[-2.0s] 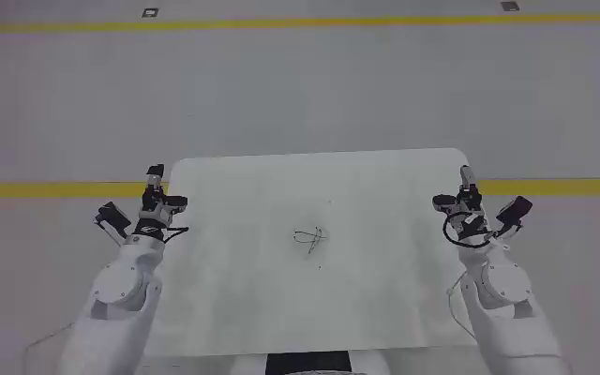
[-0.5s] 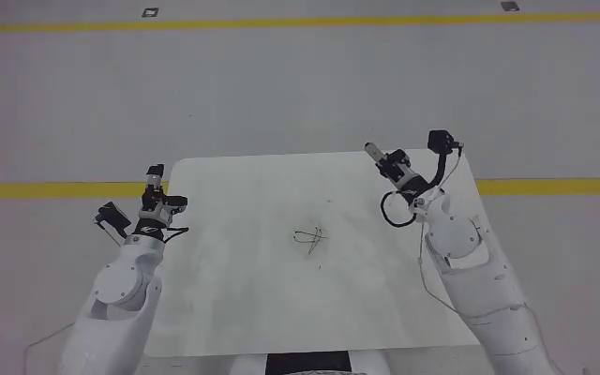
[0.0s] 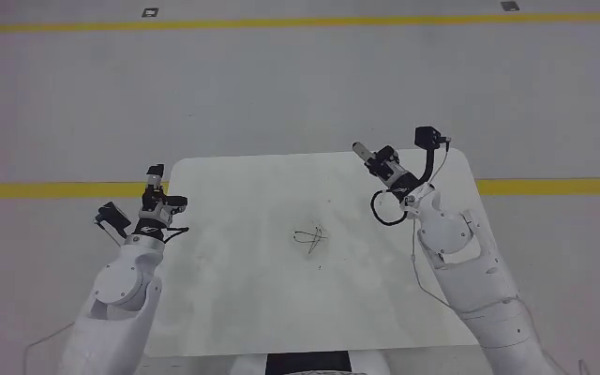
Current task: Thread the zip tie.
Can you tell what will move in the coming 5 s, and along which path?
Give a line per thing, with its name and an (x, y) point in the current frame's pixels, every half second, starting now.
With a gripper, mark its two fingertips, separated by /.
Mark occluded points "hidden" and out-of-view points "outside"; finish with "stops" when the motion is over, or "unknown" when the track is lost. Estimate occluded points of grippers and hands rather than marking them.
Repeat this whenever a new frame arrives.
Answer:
robot's right gripper: (354, 145)/(380, 154) (328, 175)/(367, 152) (318, 189)/(354, 157) (290, 227)/(313, 184) (291, 234)/(314, 189) (291, 242)/(314, 200) (295, 244)/(315, 201) (296, 247)/(316, 203) (305, 238)/(317, 207) (309, 235)/(313, 227) (308, 236)/(310, 230)

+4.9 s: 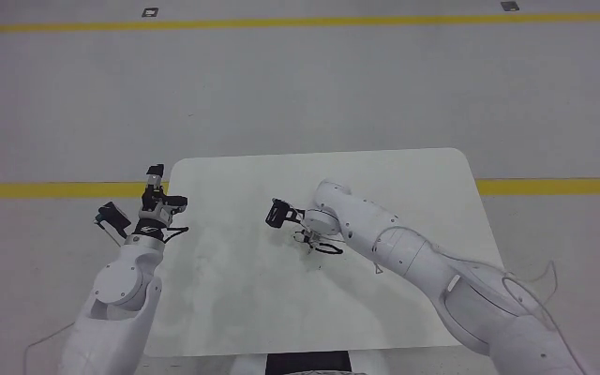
black zip tie: (310, 234) (310, 234) (311, 234) (311, 232) (310, 226) (305, 217) (288, 203) (284, 201) (274, 172) (271, 164) (270, 162)
robot's left gripper: (179, 199)/(157, 167) (179, 199)/(157, 167) (179, 199)/(157, 167) (179, 199)/(157, 167) (179, 199)/(157, 167) (179, 199)/(157, 167) (179, 199)/(157, 167) (179, 199)/(157, 167) (179, 199)/(157, 167) (177, 192)/(161, 162) (162, 174)/(204, 181)
robot's right gripper: (307, 238)/(310, 230) (308, 237)/(312, 230) (307, 238)/(311, 230) (310, 234)/(310, 233) (309, 226)/(309, 225) (303, 217)/(303, 216) (284, 201)/(285, 201) (281, 198)/(282, 198) (271, 167)/(271, 167) (269, 160)/(269, 160) (266, 161)/(267, 161)

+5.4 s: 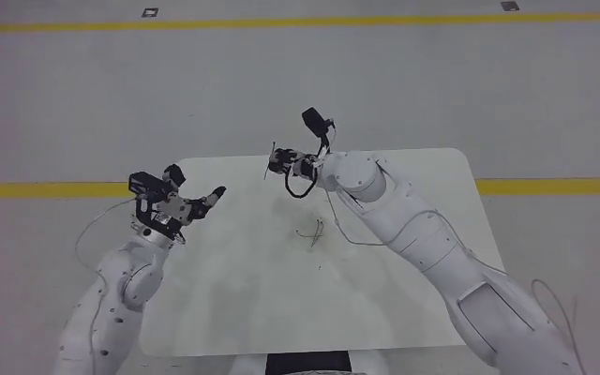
black zip tie: (269, 160) (270, 156) (263, 158) (259, 161) (256, 165) (254, 168) (254, 168) (253, 168) (252, 168) (251, 169) (247, 166)
robot's left gripper: (174, 168)/(224, 190) (193, 165)/(238, 204) (206, 155)/(245, 198) (211, 155)/(244, 198) (217, 149)/(248, 193) (222, 152)/(250, 196) (238, 162)/(250, 185) (244, 171)/(246, 175) (244, 172)/(244, 172) (244, 172)/(244, 172) (242, 167)/(243, 167)
robot's right gripper: (269, 158)/(269, 158) (271, 152)/(271, 153) (263, 155)/(263, 156) (260, 157)/(261, 158) (255, 163)/(256, 163) (254, 164)/(254, 165) (254, 163)/(254, 164) (253, 165)/(253, 165) (253, 165)/(253, 165) (246, 150)/(269, 179) (273, 136)/(289, 171)

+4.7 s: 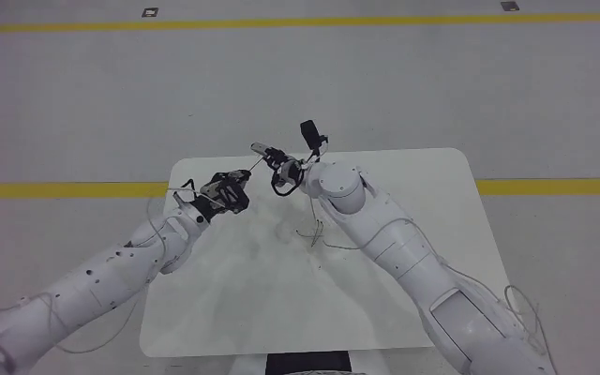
black zip tie: (250, 169) (244, 164) (237, 164) (244, 170) (249, 177) (253, 183) (256, 191) (255, 205) (255, 211) stops
robot's left gripper: (246, 169)/(246, 170) (237, 167)/(237, 167) (233, 167)/(233, 167) (242, 176)/(242, 176) (249, 183)/(249, 183) (248, 182)/(248, 182) (249, 199)/(249, 199) (246, 217)/(246, 217) stops
robot's right gripper: (252, 143)/(277, 176) (278, 138)/(291, 172) (285, 140)/(295, 173) (291, 154)/(296, 183) (302, 156)/(298, 187) (310, 162)/(297, 195) (317, 168)/(294, 202) (303, 181)/(284, 214) (303, 190)/(289, 213) (286, 203)/(282, 209) (280, 207)/(276, 214)

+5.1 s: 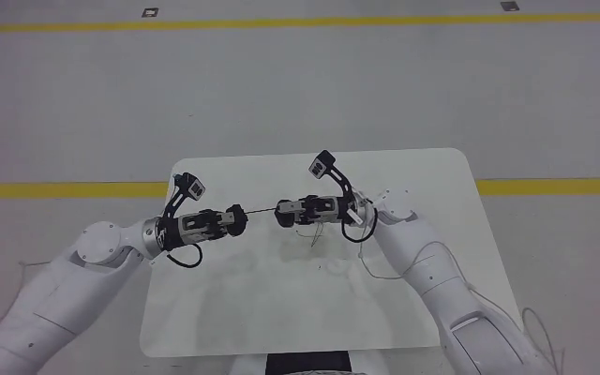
black zip tie: (255, 211) (255, 211) (256, 211) (256, 211) (256, 211) (255, 213) (255, 212) (251, 216) (248, 219) stops
robot's left gripper: (246, 217)/(246, 217) (246, 217)/(246, 217) (246, 217)/(246, 217) (246, 217)/(246, 217) (250, 217)/(244, 208) (247, 220)/(236, 201) (252, 227)/(234, 205) (256, 225)/(236, 201) (261, 224)/(249, 207) (259, 218)/(259, 217) (260, 224)/(252, 211)
robot's right gripper: (279, 207)/(275, 213) (275, 210)/(274, 211) (276, 208)/(275, 211) (276, 210)/(275, 210) (276, 209)/(276, 209) (274, 210)/(273, 210) (273, 210)/(273, 211) (269, 214)/(268, 214) (264, 218)/(264, 218) stops

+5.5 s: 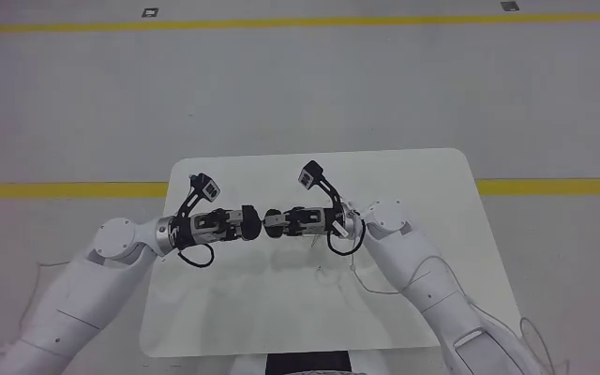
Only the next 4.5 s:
black zip tie: (247, 223) (246, 223) (246, 223) (244, 223) (230, 216) (214, 204) (202, 199) stops
robot's left gripper: (260, 224)/(254, 212) (259, 223)/(257, 217) (259, 222)/(258, 221) (256, 222)/(256, 221) (249, 220)/(249, 220) (223, 198)/(223, 198) (216, 194)/(216, 194) stops
robot's right gripper: (263, 222)/(263, 223) (262, 223)/(262, 223) (262, 224)/(262, 224) (272, 211)/(270, 218) (296, 199)/(292, 218) (289, 202)/(292, 218) (275, 240)/(301, 224) (282, 239)/(306, 199) (288, 244)/(308, 198) (296, 247)/(309, 199)

